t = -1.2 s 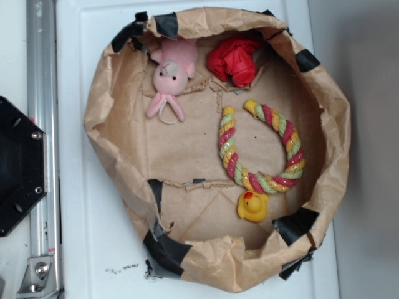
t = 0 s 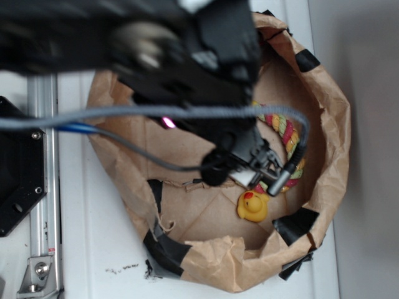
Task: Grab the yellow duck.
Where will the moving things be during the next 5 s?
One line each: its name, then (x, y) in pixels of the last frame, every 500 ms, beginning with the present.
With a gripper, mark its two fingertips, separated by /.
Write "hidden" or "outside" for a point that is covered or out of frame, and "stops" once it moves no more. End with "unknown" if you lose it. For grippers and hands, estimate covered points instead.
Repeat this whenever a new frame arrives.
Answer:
yellow rubber duck: (252, 206) (252, 206) (252, 206) (252, 206) (252, 206) (252, 206) (251, 208) (226, 242) (228, 235) stops
multicolored rope toy: (261, 148) (261, 148) (261, 148) (261, 148) (261, 148) (261, 148) (262, 149) (270, 147) stops
black robot gripper: (244, 178)/(142, 101) (249, 189)/(150, 116) (249, 186)/(165, 126) (254, 204)/(182, 152) (255, 213)/(195, 167) (254, 209)/(201, 168) (258, 210)/(207, 171) (270, 227)/(223, 190) (269, 245)/(221, 209) (256, 250)/(217, 220) (241, 247)/(216, 226)

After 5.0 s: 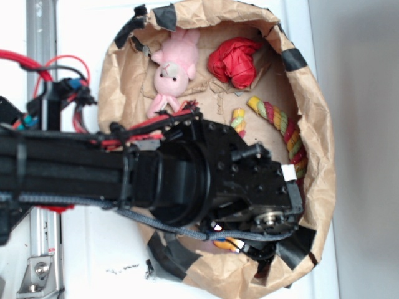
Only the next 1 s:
yellow rubber duck: (228, 237) (246, 186) (257, 156)
black robot gripper: (241, 247)/(216, 226) (260, 200)/(233, 174) (271, 173)/(243, 143)

